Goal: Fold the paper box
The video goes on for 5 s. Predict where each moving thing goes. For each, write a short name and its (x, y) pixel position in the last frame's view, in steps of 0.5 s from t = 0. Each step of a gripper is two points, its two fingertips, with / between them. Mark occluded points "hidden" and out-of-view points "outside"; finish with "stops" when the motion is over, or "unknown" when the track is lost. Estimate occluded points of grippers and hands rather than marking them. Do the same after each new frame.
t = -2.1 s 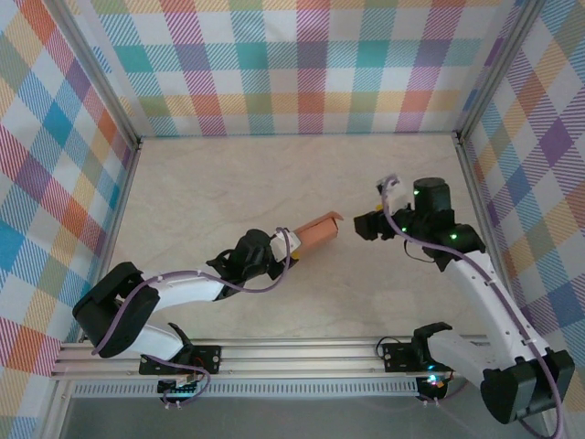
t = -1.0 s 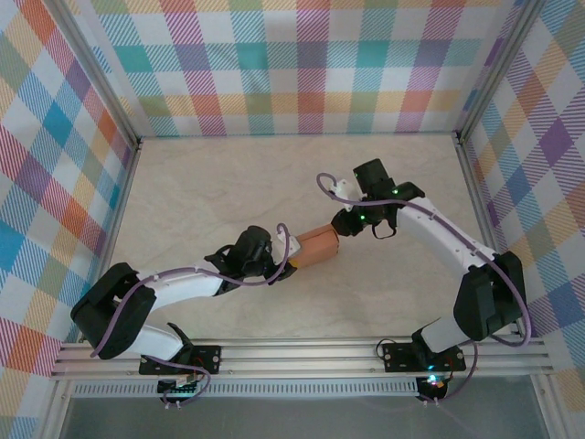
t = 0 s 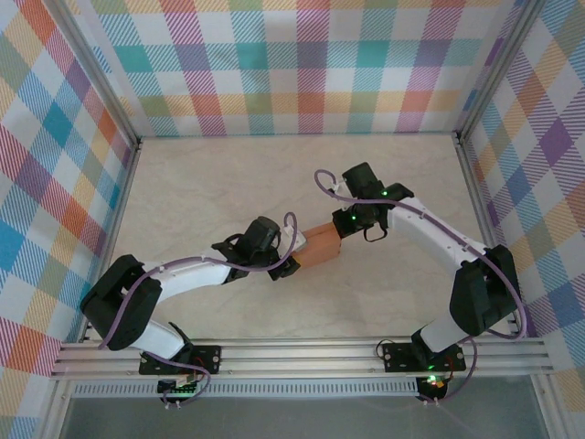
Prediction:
robot's left gripper: (290, 252)/(297, 262) (290, 251)/(297, 262) (282, 248)/(295, 265) (278, 244)/(294, 262) (275, 239)/(297, 260) (266, 232)/(291, 253) (259, 229)/(278, 238) (273, 241)/(282, 246) (278, 246)/(282, 248) (282, 245)/(282, 245) (278, 241)/(278, 241)

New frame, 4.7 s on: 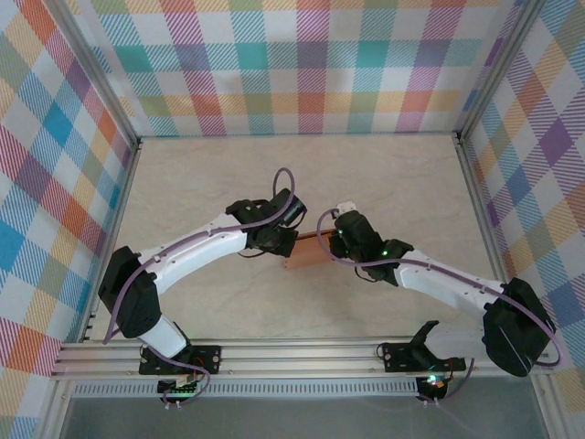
robot's right gripper: (337, 234)/(337, 233) (334, 234)/(334, 234) (334, 234)/(334, 234) (334, 234)/(334, 234) (332, 233)/(332, 233) (331, 234)/(331, 234) (331, 236)/(331, 236) (331, 237)/(331, 237) (329, 240)/(329, 240) (327, 241)/(327, 241) (323, 245)/(339, 239)

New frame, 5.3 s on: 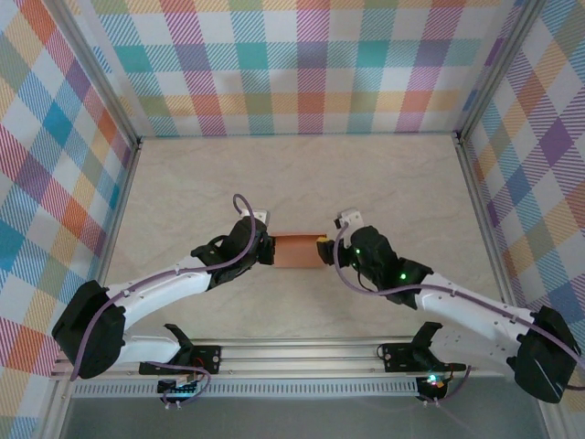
robot's left gripper: (270, 242)/(270, 242) (272, 241)/(272, 241) (264, 245)/(272, 246) (251, 254)/(271, 260) (251, 245)/(280, 242) (258, 245)/(279, 241) (258, 246)/(278, 242) (260, 245)/(277, 242) (256, 246)/(277, 242) (254, 236)/(265, 233) (260, 243)/(260, 243)
robot's right gripper: (321, 239)/(342, 230) (308, 234)/(328, 227) (310, 236)/(328, 230) (309, 238)/(327, 233) (309, 237)/(327, 232) (309, 238)/(327, 233) (311, 218)/(330, 216) (323, 230)/(332, 231) (323, 230)/(326, 230) stops

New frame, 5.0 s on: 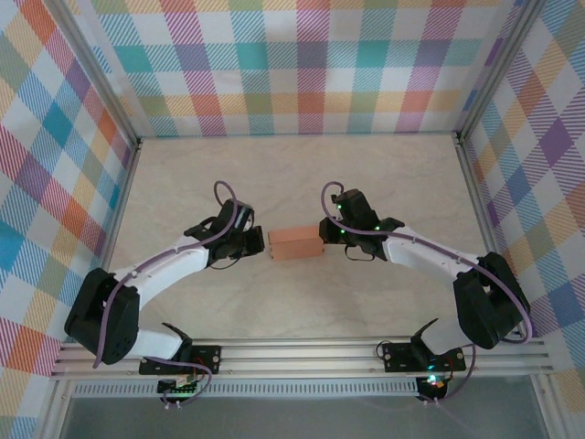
salmon pink paper box: (296, 242) (297, 242) (297, 242) (298, 242) (298, 241) (298, 241) (299, 241) (296, 238) (283, 220) (280, 214) (282, 215)
robot's left gripper: (260, 243)/(260, 243) (258, 236)/(266, 233) (267, 235)/(270, 234) (265, 236)/(269, 235) (265, 235)/(270, 234) (265, 234)/(271, 233) (265, 235)/(270, 233) (255, 231)/(266, 230) (231, 233)/(244, 230) (230, 239)/(243, 236) (205, 233)/(232, 230)
robot's right gripper: (323, 229)/(327, 229) (323, 228)/(327, 229) (324, 228)/(326, 228) (319, 229)/(337, 227) (307, 231)/(319, 203) (314, 239)/(316, 215) (318, 241)/(318, 228) (317, 238)/(317, 227) (300, 224)/(301, 210) (301, 232)/(304, 203) (323, 206)/(347, 181)

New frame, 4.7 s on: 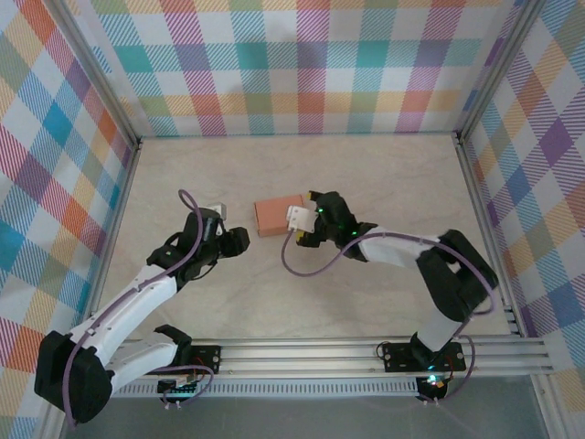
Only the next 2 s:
robot's left gripper: (227, 238)/(243, 235) (192, 233)/(222, 231) (178, 230)/(211, 228) (189, 221)/(219, 220) (189, 219)/(219, 218)
robot's right gripper: (300, 230)/(309, 199) (349, 208)/(378, 191) (381, 218)/(412, 213) (383, 212)/(413, 210) (383, 211)/(413, 210)

